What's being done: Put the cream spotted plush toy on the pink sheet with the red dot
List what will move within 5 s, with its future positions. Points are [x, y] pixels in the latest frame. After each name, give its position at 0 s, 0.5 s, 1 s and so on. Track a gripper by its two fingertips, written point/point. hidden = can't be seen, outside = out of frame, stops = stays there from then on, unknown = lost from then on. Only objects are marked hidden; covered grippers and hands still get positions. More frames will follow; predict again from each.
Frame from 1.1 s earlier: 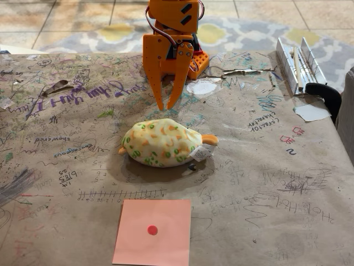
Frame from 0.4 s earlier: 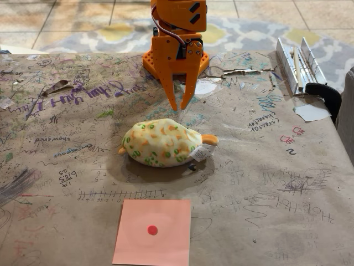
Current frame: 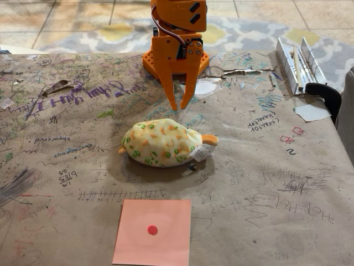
cream spotted plush toy: [165, 142] [165, 142] [165, 142] [164, 144] [156, 143] hidden hidden hidden hidden hidden [169, 190]
orange robot gripper: [175, 110]/[183, 109] [171, 113]/[178, 111] [162, 109]/[198, 109] [137, 135]/[188, 136] [133, 143]/[164, 143] outside outside outside outside outside outside

